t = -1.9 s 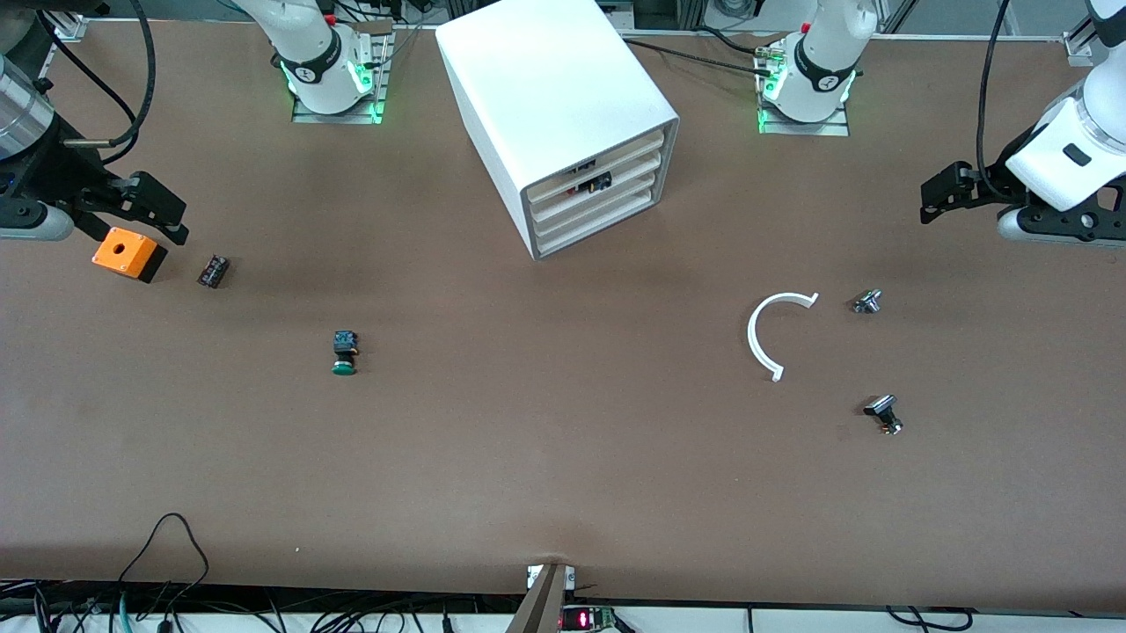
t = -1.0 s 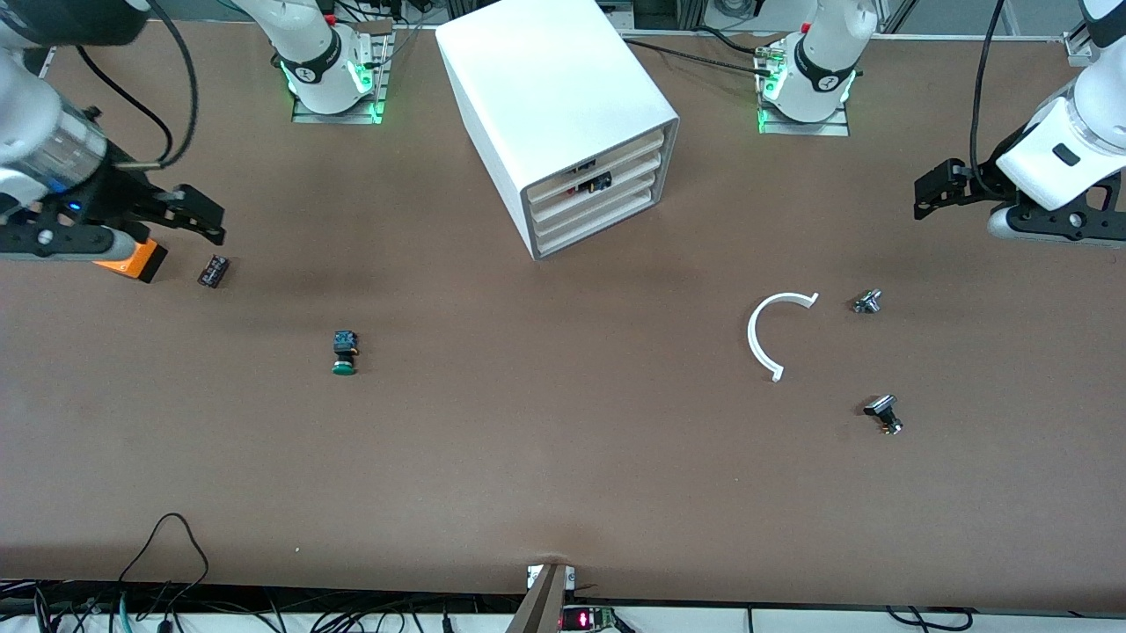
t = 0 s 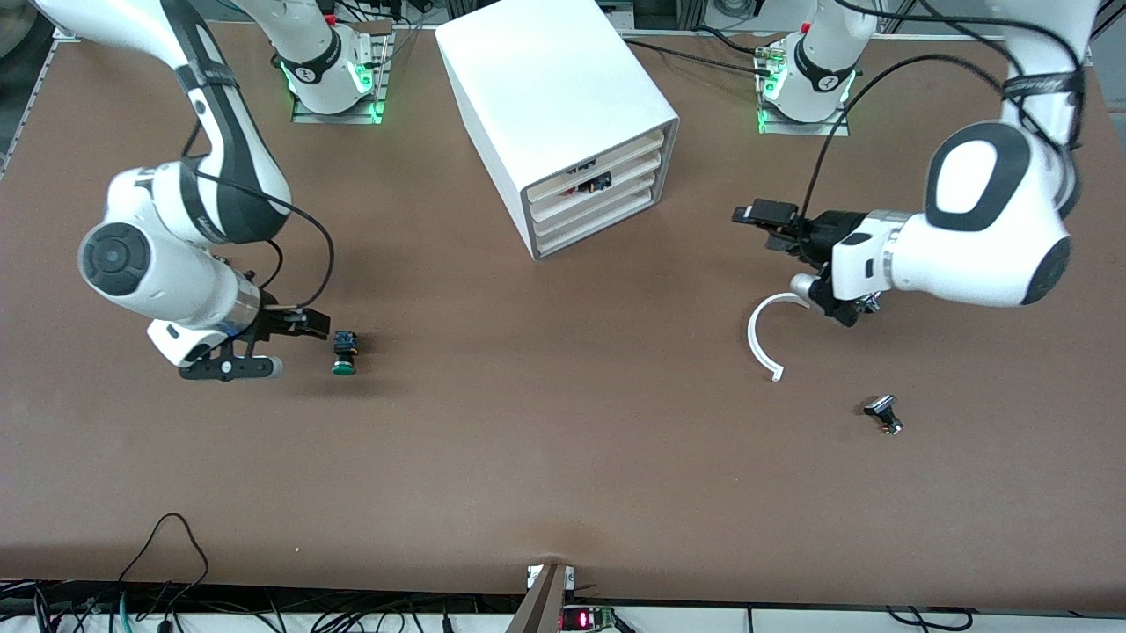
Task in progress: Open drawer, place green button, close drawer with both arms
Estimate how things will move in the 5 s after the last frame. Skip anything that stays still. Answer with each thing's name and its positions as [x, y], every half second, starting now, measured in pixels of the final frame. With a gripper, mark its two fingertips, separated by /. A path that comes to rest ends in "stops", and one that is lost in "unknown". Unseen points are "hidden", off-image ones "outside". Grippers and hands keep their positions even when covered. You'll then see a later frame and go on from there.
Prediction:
green push button: [345, 353] [345, 353] [345, 353] [346, 355] [354, 355] [366, 351] [387, 345] [414, 333] [472, 310] [554, 288] [604, 276]
white drawer: [575, 171] [575, 171] [575, 171] [575, 171] [575, 171] [575, 171] [575, 171] [579, 177] [598, 210] [609, 229] [612, 235]
robot's left gripper: [735, 215]/[765, 240] [678, 225]/[688, 251] [643, 217]/[646, 236] [622, 219]/[624, 233] [606, 211]/[609, 224] [603, 200]/[604, 209] [601, 195]/[602, 203] [601, 199]/[602, 203] [622, 238]/[622, 243] [638, 264]/[639, 267] [652, 270]/[659, 286]
robot's right gripper: [268, 336]/[321, 335] [311, 349]/[357, 347] [333, 354]/[367, 351] [340, 356]/[360, 354] [346, 355]/[367, 356] [360, 344]/[382, 349] [386, 335]/[409, 342] [411, 324]/[434, 334] [470, 301]/[492, 314] [561, 279]/[580, 295] [610, 270]/[626, 286]

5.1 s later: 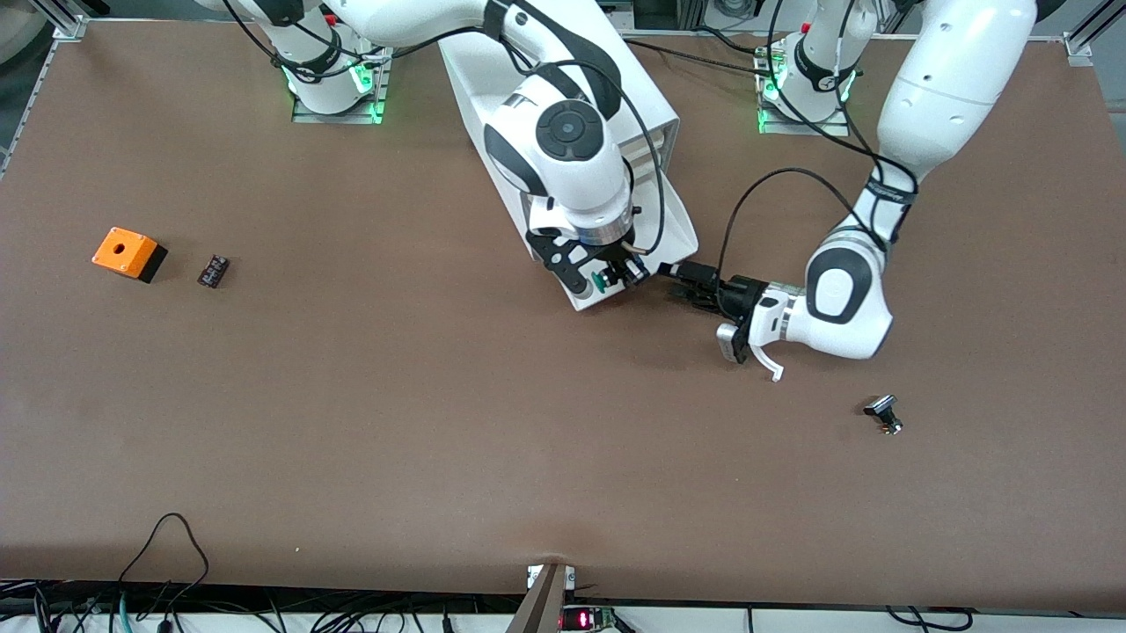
green push button: [611, 274] [618, 271] [620, 274] [621, 274] [621, 274] [621, 274] [621, 274] [621, 274] [614, 264] [601, 244] [589, 223]
white drawer: [612, 236] [612, 236] [612, 236] [612, 236] [612, 236] [612, 236] [612, 236] [612, 236] [606, 225] [593, 205] [582, 185]
robot's left gripper: [658, 269]/[666, 287] [712, 268]/[734, 286] [772, 278]/[813, 292] [836, 288]/[895, 302] [834, 314]/[896, 315] [745, 340]/[800, 327] [675, 325]/[722, 310] [647, 307]/[691, 293] [631, 284]/[674, 272] [609, 261]/[651, 248] [596, 243]/[638, 230]
robot's right gripper: [614, 267]/[629, 283] [621, 264]/[634, 280] [617, 263]/[636, 288] [586, 280]/[621, 315] [468, 318]/[517, 346] [335, 328]/[391, 345] [218, 305]/[278, 315] [161, 240]/[223, 248] [149, 215]/[212, 223] [105, 218]/[173, 227] [105, 236]/[173, 245]

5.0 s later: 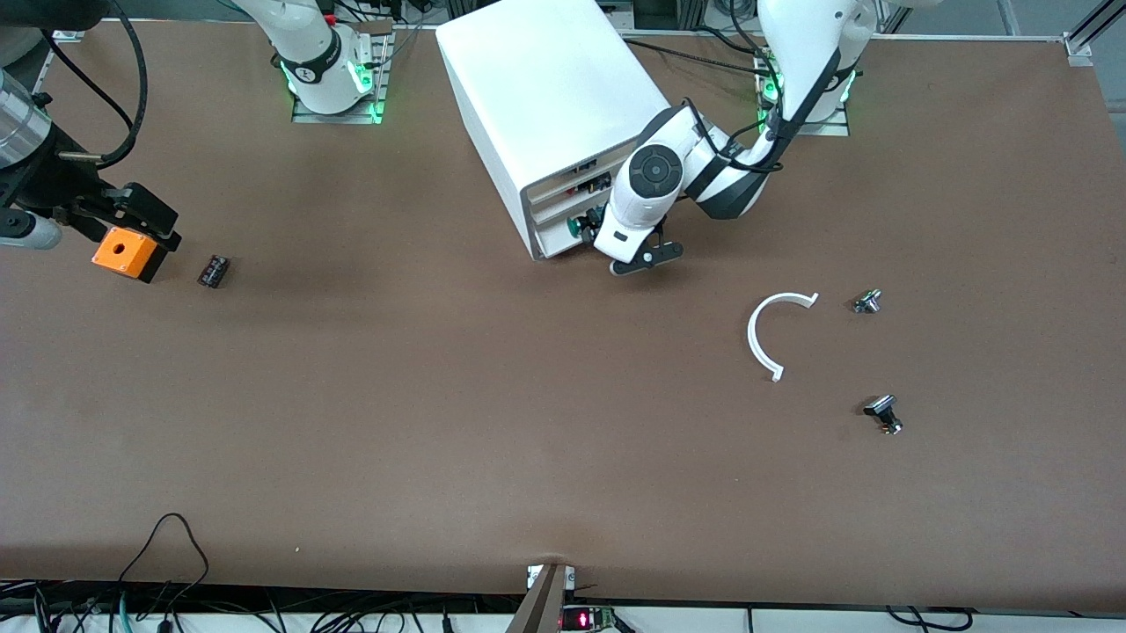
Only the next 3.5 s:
robot's left gripper: [596, 243]/[638, 230] [590, 228]/[631, 214] [587, 223]/[628, 209] [614, 240]/[660, 225] [692, 275]/[748, 267] [801, 270]/[868, 274] [895, 240]/[967, 248] [921, 235]/[992, 239]

